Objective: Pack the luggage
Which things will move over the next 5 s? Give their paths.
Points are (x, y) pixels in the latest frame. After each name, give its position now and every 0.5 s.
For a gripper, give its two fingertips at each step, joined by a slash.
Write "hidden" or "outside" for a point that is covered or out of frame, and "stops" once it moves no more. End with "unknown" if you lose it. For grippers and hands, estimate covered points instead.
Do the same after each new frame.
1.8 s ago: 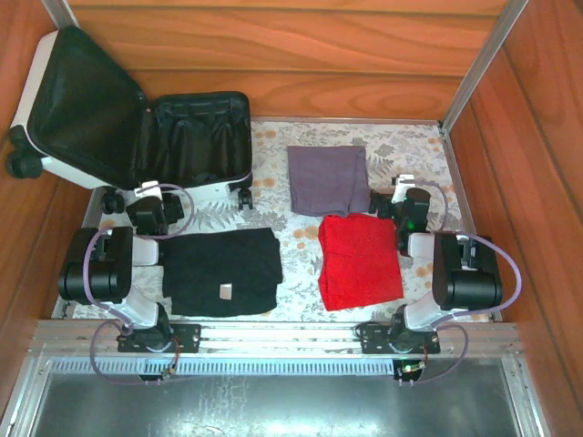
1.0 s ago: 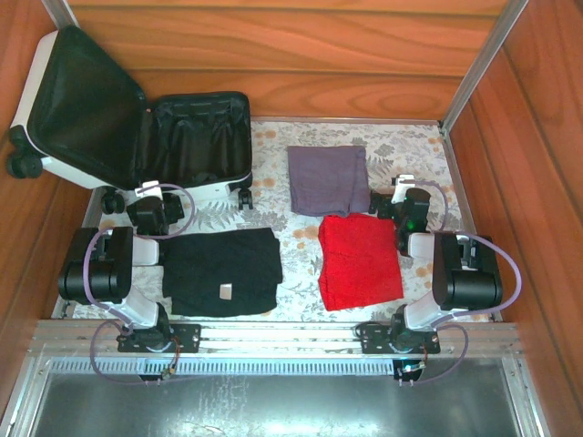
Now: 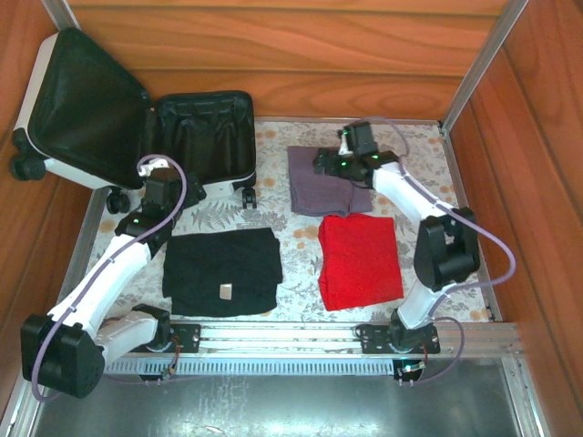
folded purple garment: (329, 179) (329, 179) (329, 179) (331, 178) (333, 172) (334, 167) (333, 166) (331, 166) (329, 166) (321, 166) (296, 141)
robot's left gripper: (168, 188)/(196, 177) (193, 230)/(221, 217) (192, 237)/(219, 224) (213, 236)/(239, 227) (276, 209)/(299, 209) (296, 202)/(318, 201) (305, 187)/(328, 184) (306, 187)/(324, 181) (314, 177)/(320, 174) (308, 174)/(312, 172) (294, 130)/(298, 126)
robot's right gripper: (313, 163)/(341, 168) (285, 205)/(314, 198) (291, 210)/(313, 201) (301, 201)/(305, 200) (308, 180)/(312, 181) (306, 170)/(309, 171) (303, 170)/(306, 171) (301, 170)/(305, 171) (299, 165)/(303, 167) (314, 148)/(337, 156) (371, 163)/(396, 174)

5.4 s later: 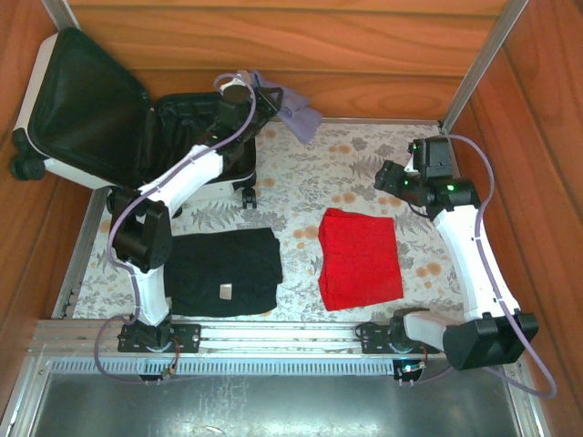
folded purple garment: (283, 105) (234, 92) (216, 88) (217, 88) (219, 102) (219, 129) (213, 139) stops
folded red garment: (359, 259) (359, 259) (359, 259) (359, 259) (359, 259) (359, 259) (359, 259) (359, 259) (357, 248) (354, 220) (352, 202)
robot's left gripper: (276, 93)/(279, 89) (223, 85)/(226, 81) (204, 61)/(207, 56) (205, 80)/(208, 75) (209, 75)/(211, 70) (208, 134)/(212, 124) (200, 163)/(212, 134) (176, 179)/(202, 160) (188, 210)/(217, 203) (194, 217)/(222, 210) (206, 216)/(235, 210)
robot's right gripper: (377, 175)/(402, 187) (380, 187)/(405, 198) (378, 200)/(404, 210) (377, 206)/(402, 216) (376, 209)/(401, 218) (371, 212)/(398, 222) (367, 216)/(394, 225) (342, 237)/(369, 244) (327, 255)/(350, 258) (318, 221)/(328, 221) (331, 171)/(353, 179)

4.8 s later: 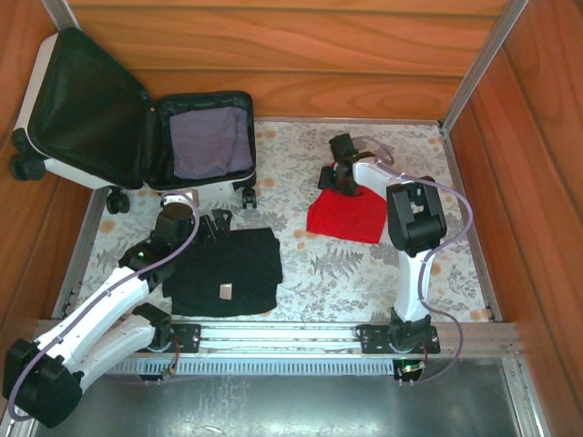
folded red garment: (352, 203) (353, 200) (353, 200) (353, 200) (353, 201) (353, 202) (355, 204) (358, 206) (357, 208) (337, 183) (292, 137)
robot's left gripper: (201, 219)/(230, 213) (223, 215)/(253, 211) (255, 225)/(283, 218) (271, 239)/(295, 224) (282, 239)/(304, 222) (304, 241)/(321, 219) (331, 245)/(342, 218) (344, 231)/(350, 210) (339, 220)/(340, 219) (335, 169)/(336, 168) (295, 134)/(297, 134)
robot's right gripper: (322, 185)/(340, 190) (351, 183)/(376, 194) (369, 229)/(392, 247) (362, 221)/(377, 235) (363, 230)/(368, 236) (364, 225)/(364, 226) (365, 226)/(365, 227) (366, 226)/(366, 226) (361, 220)/(375, 234) (392, 213)/(413, 226) (389, 219)/(410, 231)

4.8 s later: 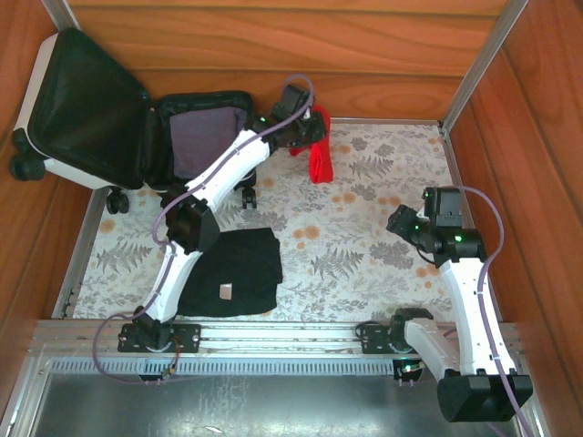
folded red garment: (312, 144) (262, 127) (237, 115) (212, 103) (199, 94) (204, 92) (211, 95) (219, 95) (224, 89) (228, 93) (230, 99)
robot's left gripper: (323, 131)/(324, 131) (260, 115)/(261, 114) (214, 62)/(215, 61) (193, 73)/(194, 71) (188, 65)/(189, 64) (190, 58)/(191, 56) (204, 68)/(204, 66) (210, 64)/(209, 62) (213, 58)/(213, 56) (215, 51)/(215, 50) (226, 88)/(225, 86)
robot's right gripper: (390, 218)/(411, 231) (386, 224)/(406, 236) (383, 225)/(403, 238) (379, 225)/(398, 238) (374, 225)/(394, 237) (373, 223)/(393, 234) (371, 224)/(392, 235) (370, 223)/(391, 232) (369, 221)/(390, 229) stops

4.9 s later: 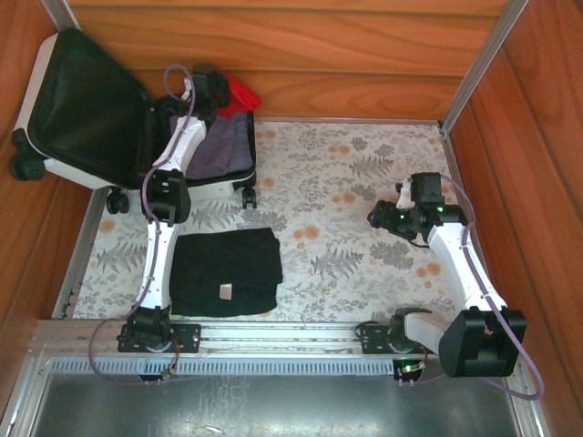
folded red garment: (230, 96) (226, 113) (216, 129) (209, 136) stops
black garment with tag: (222, 272) (222, 272) (222, 272) (222, 272) (222, 272) (222, 272) (222, 272) (227, 271) (250, 259) (282, 243) (288, 239)
robot's left gripper: (225, 77)/(225, 76) (218, 92)/(218, 90) (196, 139)/(213, 123) (150, 172)/(181, 159) (184, 144)/(187, 142) (174, 175)/(190, 165) (128, 203)/(158, 184) (144, 237)/(169, 215) (172, 236)/(198, 218) (179, 236)/(204, 217) (176, 258)/(197, 235)
robot's right gripper: (368, 217)/(389, 225) (367, 219)/(388, 227) (366, 220)/(387, 229) (361, 221)/(380, 230) (350, 210)/(364, 217) (332, 213)/(355, 220) (267, 244)/(293, 245) (269, 257)/(274, 257) (321, 226)/(327, 225) (294, 200)/(323, 195) (245, 262)/(272, 249)

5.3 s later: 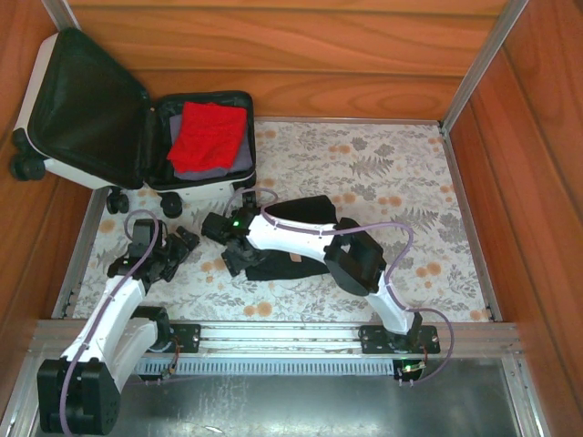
black garment with tag: (288, 239) (289, 239) (300, 230) (300, 228) (301, 227) (301, 227) (305, 227) (297, 212) (267, 170) (256, 127) (231, 106)
robot's left gripper: (179, 261)/(197, 237) (185, 264)/(202, 239) (212, 262)/(227, 237) (237, 248)/(251, 223) (259, 241)/(271, 217) (266, 241)/(275, 220) (275, 231)/(275, 230) (285, 195)/(287, 194) (276, 151)/(278, 150) (256, 102)/(258, 101) (223, 69)/(225, 68)
robot's right gripper: (239, 267)/(265, 254) (256, 271)/(265, 267) (278, 264)/(280, 262) (279, 257)/(282, 254) (279, 255)/(282, 253) (280, 250)/(283, 248) (277, 250)/(295, 239) (330, 220)/(362, 215) (339, 234)/(370, 233) (338, 238)/(368, 236) (332, 240)/(362, 237)

